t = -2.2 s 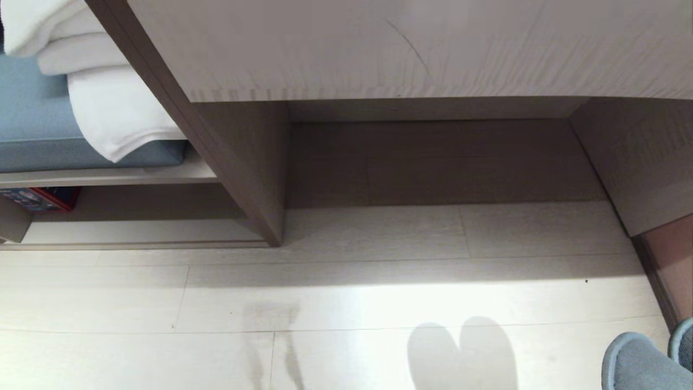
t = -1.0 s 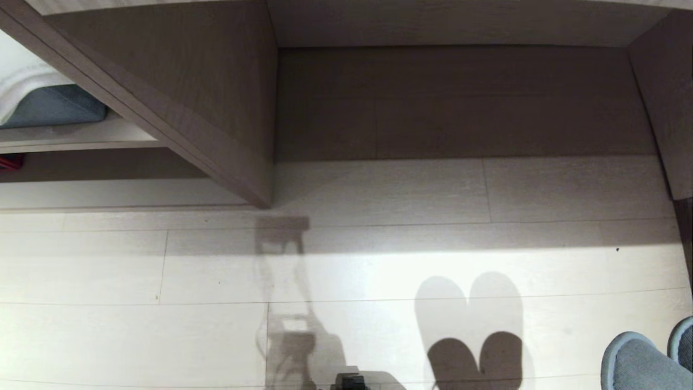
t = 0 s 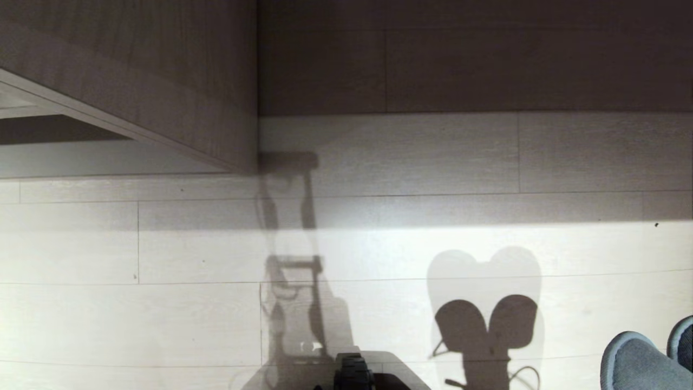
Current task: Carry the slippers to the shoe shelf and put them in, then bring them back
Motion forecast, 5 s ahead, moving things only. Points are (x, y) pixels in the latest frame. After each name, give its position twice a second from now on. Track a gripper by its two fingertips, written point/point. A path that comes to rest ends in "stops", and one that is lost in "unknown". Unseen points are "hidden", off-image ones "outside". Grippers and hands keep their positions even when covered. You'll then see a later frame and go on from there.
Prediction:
grey slipper: (643, 368) (643, 368) (646, 367) (655, 356) (639, 283) (593, 224) (545, 183) (530, 192) (513, 205) (504, 220) (507, 214)
grey slipper: (683, 344) (683, 344) (684, 342) (687, 318) (671, 239) (633, 193) (593, 166) (580, 175) (574, 182) stops
robot's right gripper: outside outside outside outside (661, 266)/(663, 265) (592, 149)/(595, 148) (554, 155)/(557, 154) (547, 166)/(549, 166) (520, 192)/(550, 189) (514, 207)/(550, 203) (522, 197)/(570, 191)

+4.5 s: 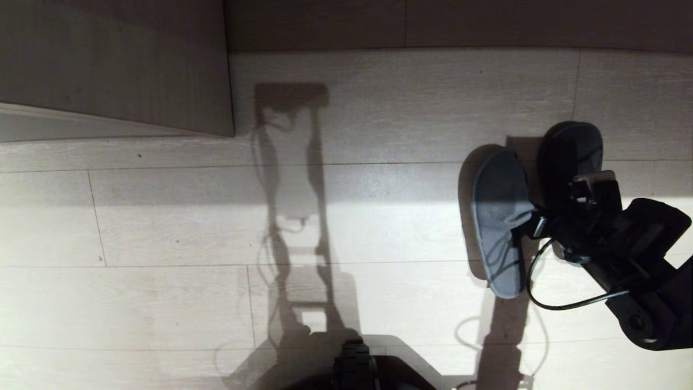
grey slipper: (504, 220) (507, 214) (510, 208) (512, 204) (509, 205) (506, 205) (492, 208) (470, 212) stops
robot's right gripper: (513, 207)/(549, 203) (521, 198)/(568, 192) (530, 200)/(586, 193) (536, 220)/(596, 210) (508, 233)/(555, 217) (468, 204)/(469, 204) (472, 183)/(474, 183) (479, 167)/(480, 166) (460, 170)/(461, 170) (462, 207)/(464, 206) (471, 243)/(473, 242)

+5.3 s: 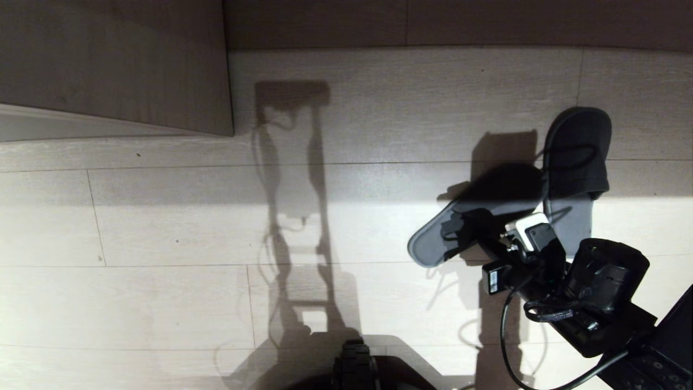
grey slipper: (476, 217) (489, 214) (501, 207) (508, 197) (517, 189) stops
robot's right gripper: (484, 244)/(485, 243) (496, 234)/(498, 234) (514, 212)/(515, 212) (525, 198)/(527, 198) (541, 190)/(543, 190) (550, 193)/(552, 193) (540, 202)/(542, 202) (560, 221)/(561, 221) (605, 223)/(608, 223) outside outside

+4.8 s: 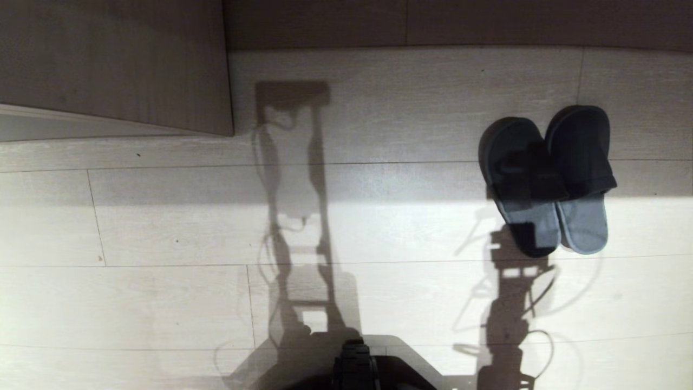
grey slipper: (522, 187) (522, 187) (522, 187) (510, 197) (497, 207) (484, 218) (472, 232) (464, 246) (458, 260) (452, 274) (447, 289)
grey slipper: (580, 179) (580, 179) (580, 179) (565, 189) (547, 200) (530, 212) (514, 226) (503, 240) (494, 254) (486, 268) (479, 282)

